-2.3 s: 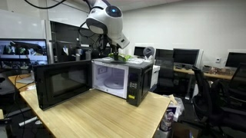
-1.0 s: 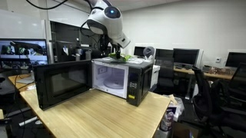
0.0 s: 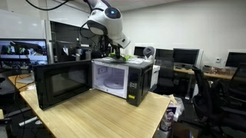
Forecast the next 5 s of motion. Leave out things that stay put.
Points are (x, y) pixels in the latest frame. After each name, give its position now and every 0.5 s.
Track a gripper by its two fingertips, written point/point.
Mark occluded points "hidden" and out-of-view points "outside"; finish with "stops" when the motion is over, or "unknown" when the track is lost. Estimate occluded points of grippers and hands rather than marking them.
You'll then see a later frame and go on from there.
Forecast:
green snack packet: (120, 57) (119, 57) (117, 56) (118, 53) (119, 50) (119, 49) (118, 47) (120, 45) (106, 46) (96, 49) (95, 53)
gripper: (118, 58)/(117, 51) (118, 56)/(117, 55) (116, 55)/(116, 54) (117, 49)/(117, 49) (118, 44)/(118, 44) (118, 43)/(118, 43) (117, 40)/(117, 39) (119, 37)/(119, 37) (105, 38)/(105, 38) (93, 40)/(93, 40) (91, 45)/(91, 45)

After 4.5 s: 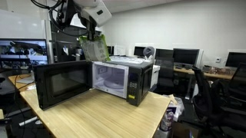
green snack packet: (95, 49) (95, 53) (96, 56) (97, 61) (100, 67) (99, 71) (101, 71) (103, 72) (106, 73) (109, 74) (112, 76)
gripper: (92, 41)/(92, 40) (91, 45)/(91, 45) (91, 53)/(91, 53) (93, 53)/(93, 53) (96, 60)/(96, 60) (95, 67)/(95, 66) (97, 65)/(97, 65) (99, 65)/(99, 65) (102, 66)/(102, 66) (104, 68)/(104, 68) (107, 71)/(107, 71)

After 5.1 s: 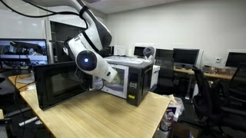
green snack packet: (112, 77) (112, 78) (111, 79) (111, 79) (111, 80) (112, 80) (113, 81) (114, 81) stops
gripper: (107, 72)/(107, 72) (108, 74)/(108, 74) (110, 74)/(110, 74) (110, 77)/(110, 77) (110, 80)/(110, 80) (111, 81)/(111, 81) (113, 81)/(113, 81) (113, 83)/(113, 80) (114, 85)/(114, 77) (114, 87)/(114, 76) (112, 86)/(112, 75)

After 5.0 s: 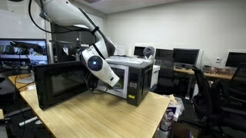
black microwave door: (65, 83) (65, 83) (65, 83) (65, 83) (65, 83) (65, 83) (65, 83) (65, 83) (65, 84) (67, 84) (70, 85)
gripper: (112, 86)/(112, 75) (107, 87)/(107, 75) (101, 77)/(98, 65) (89, 57)/(83, 46) (66, 54)/(59, 43) (53, 54)/(44, 43) (48, 57)/(34, 49) (49, 56)/(34, 50) (53, 62)/(39, 57) (60, 67)/(46, 63) (64, 69)/(49, 65)

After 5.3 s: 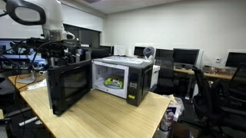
black microwave door: (71, 85) (79, 86) (86, 86) (98, 85) (102, 84) (103, 84) (103, 84) (103, 84) (104, 84) (107, 81) (108, 81)
gripper: (66, 69)/(51, 66) (72, 69)/(57, 67) (79, 73)/(64, 73) (88, 84)/(72, 83) (93, 97)/(77, 96) (95, 99)/(80, 96) (99, 94)/(87, 90) (103, 85)/(93, 81) (105, 81)/(96, 76) (110, 76)/(102, 71) (109, 77)/(102, 71)

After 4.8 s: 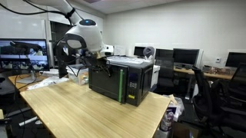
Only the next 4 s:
black microwave oven: (123, 80) (123, 79) (123, 79) (124, 79) (124, 79) (125, 79) (126, 79) (127, 79) (129, 79)
gripper: (110, 77)/(102, 71) (109, 77)/(102, 71) (109, 77)/(102, 71) (109, 78)/(102, 71) (108, 78)/(103, 71) (109, 78)/(103, 72) (114, 80)/(107, 74) (116, 79)/(110, 74) (118, 79)/(111, 74)

